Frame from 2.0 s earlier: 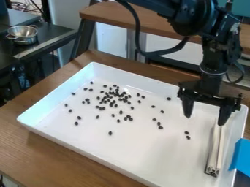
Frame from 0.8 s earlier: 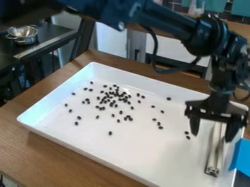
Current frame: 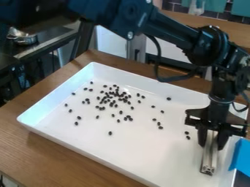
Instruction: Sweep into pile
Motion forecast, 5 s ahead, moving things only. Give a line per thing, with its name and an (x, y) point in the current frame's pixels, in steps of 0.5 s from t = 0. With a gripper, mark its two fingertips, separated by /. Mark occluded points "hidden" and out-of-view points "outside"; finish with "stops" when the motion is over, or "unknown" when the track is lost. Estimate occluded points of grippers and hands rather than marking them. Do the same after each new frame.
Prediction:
silver metal bar: (211, 146) (177, 135) (138, 122) (111, 111) (93, 100) (100, 92) (124, 86) (158, 104) (172, 110) (160, 106) (155, 107)
black beans: (117, 105) (114, 103) (110, 101) (104, 98) (97, 95) (94, 93) (94, 93) (94, 93) (94, 93) (94, 93) (97, 91)
black robot gripper: (202, 146)/(220, 150) (170, 135)/(186, 139) (133, 121)/(145, 125) (107, 109)/(118, 114) (90, 98)/(99, 103) (97, 89)/(108, 94) (121, 82)/(134, 85) (154, 101)/(167, 104) (168, 109)/(182, 112) (156, 105)/(169, 109) (151, 105)/(163, 109)

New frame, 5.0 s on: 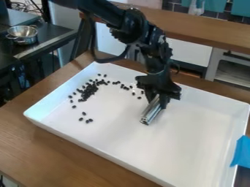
silver metal bar: (155, 107) (142, 100) (118, 85) (117, 87) (150, 103) (168, 109) (172, 111) (159, 107) (145, 101) (132, 95) (117, 89)
black beans: (97, 91) (99, 89) (98, 89) (98, 88) stops
black robot gripper: (151, 105)/(163, 109) (138, 98)/(150, 103) (113, 85)/(125, 88) (113, 86)/(124, 89) (145, 101)/(157, 106) (163, 107)/(176, 112) (168, 110)/(181, 115) (155, 106)/(168, 110) (141, 99)/(153, 103) (128, 94)/(139, 98) (112, 87)/(124, 91)

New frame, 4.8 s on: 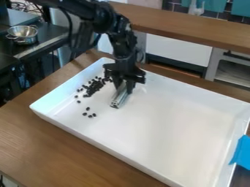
silver metal bar: (123, 92) (113, 86) (123, 81) (113, 92) (103, 103) (91, 103) (78, 95) (98, 99) (111, 109) (106, 115) (91, 108)
black robot gripper: (118, 90)/(129, 94) (108, 84)/(120, 87) (117, 78)/(129, 83) (108, 90)/(119, 95) (100, 101)/(110, 106) (88, 100)/(98, 106) (75, 91)/(85, 97) (95, 96)/(105, 102) (108, 106)/(119, 112) (104, 111)/(115, 117) (89, 104)/(99, 110)

